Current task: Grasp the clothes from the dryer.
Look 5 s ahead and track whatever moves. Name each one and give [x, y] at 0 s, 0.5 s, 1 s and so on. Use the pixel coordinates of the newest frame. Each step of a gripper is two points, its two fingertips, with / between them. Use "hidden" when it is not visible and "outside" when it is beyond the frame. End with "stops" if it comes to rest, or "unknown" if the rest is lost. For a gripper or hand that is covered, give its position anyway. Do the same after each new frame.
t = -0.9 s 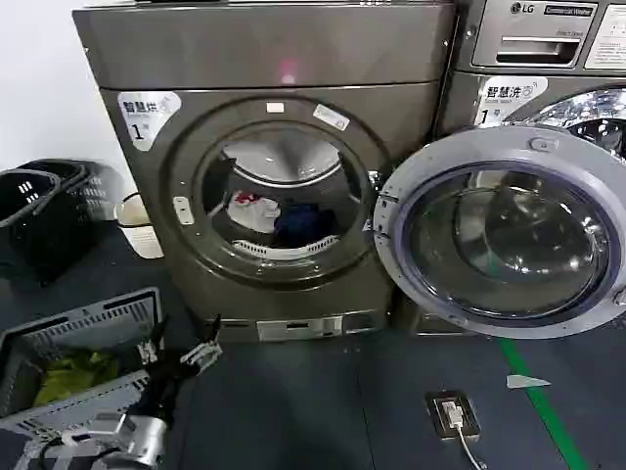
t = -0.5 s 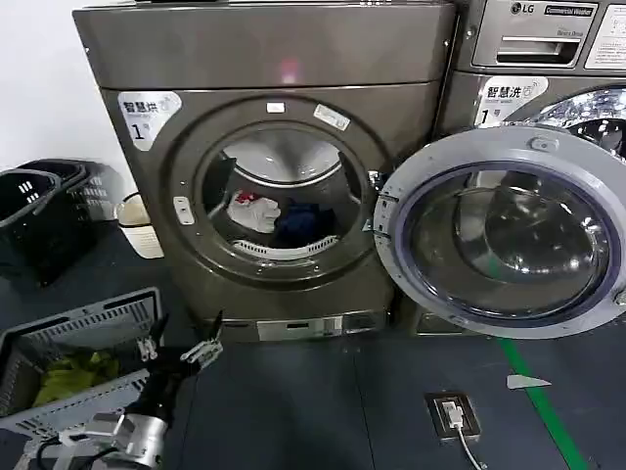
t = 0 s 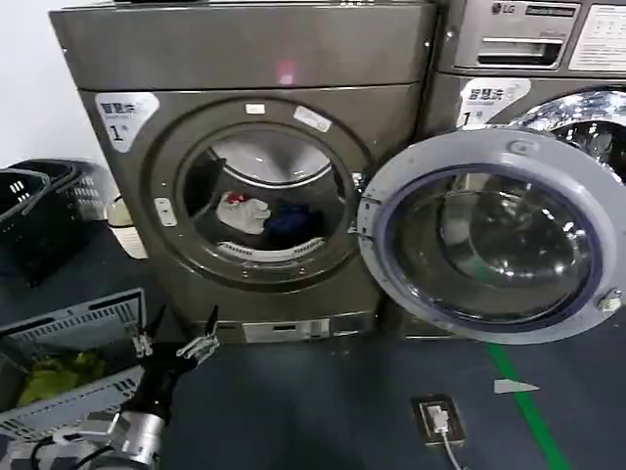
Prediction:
white and red garment: [243, 212] [220, 214] [214, 215] [209, 224] [205, 236] [202, 249] [202, 265] [202, 281] [202, 290] [202, 293] [202, 296]
black two-finger gripper: [164, 305]/[216, 305] [163, 305]/[216, 305] [161, 301]/[214, 301] [158, 296]/[211, 296] [155, 295]/[208, 294] [155, 295]/[207, 294] [155, 295]/[207, 294] [155, 295]/[207, 294] [159, 285]/[210, 284] [167, 268]/[215, 268] [174, 252]/[220, 252]

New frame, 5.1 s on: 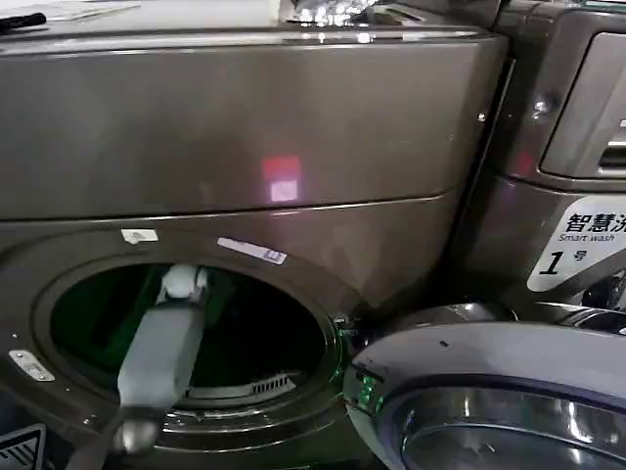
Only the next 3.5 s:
white and red garment: [202, 296] [202, 296] [202, 296] [200, 295] [199, 294] [213, 285] [226, 280] [231, 288]
black two-finger gripper: [176, 250]/[221, 250] [180, 257]/[223, 259] [183, 273]/[222, 275] [191, 276]/[214, 278] [199, 280]/[206, 281] [212, 270]/[219, 272] [220, 264]/[227, 265] [222, 269]/[228, 271]

